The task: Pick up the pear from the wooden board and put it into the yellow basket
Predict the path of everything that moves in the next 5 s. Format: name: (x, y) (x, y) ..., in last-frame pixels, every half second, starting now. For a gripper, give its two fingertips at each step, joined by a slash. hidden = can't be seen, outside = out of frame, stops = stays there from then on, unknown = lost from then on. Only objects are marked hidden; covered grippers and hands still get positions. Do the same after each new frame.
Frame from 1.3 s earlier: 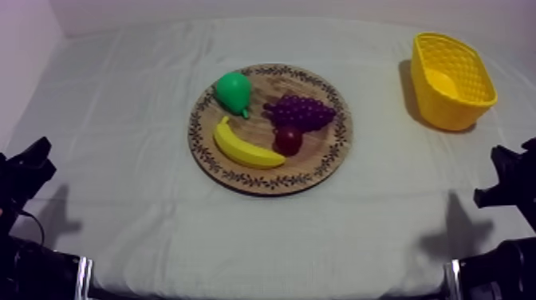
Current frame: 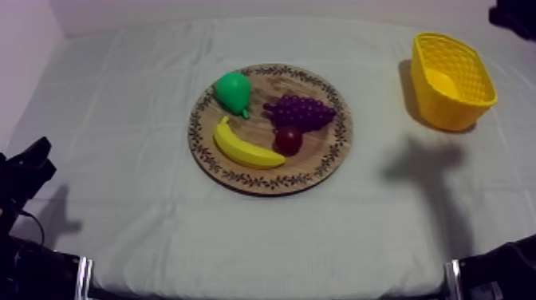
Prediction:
green pear: (234, 93) (234, 93) (234, 93) (234, 93) (234, 93) (234, 93) (234, 93) (234, 93) (239, 90) (306, 52) (376, 58)
right gripper: (495, 0)/(531, 0) outside (264, 0)/(300, 3) (249, 17)/(300, 24) (228, 38)/(284, 43) (213, 63)/(266, 65) (206, 84)/(253, 84) (211, 88)/(251, 87) (219, 89)/(253, 86) (279, 49)/(318, 47) (354, 47)/(390, 53)

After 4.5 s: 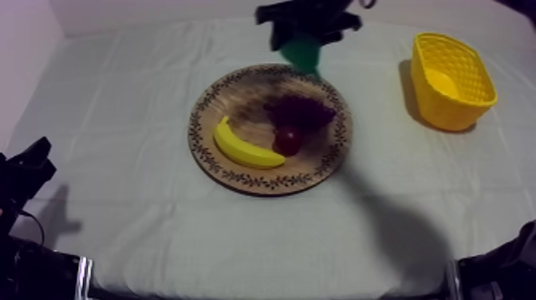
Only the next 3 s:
green pear: (301, 52) (371, 58) (441, 63) (437, 67) (444, 81) (444, 81) (440, 77)
right gripper: (274, 49)/(313, 47) (349, 47)/(385, 52) (425, 45)/(456, 58) (452, 34)/(490, 53) (494, 23)/(528, 40) (498, 73)/(534, 80) (490, 138)/(534, 132)

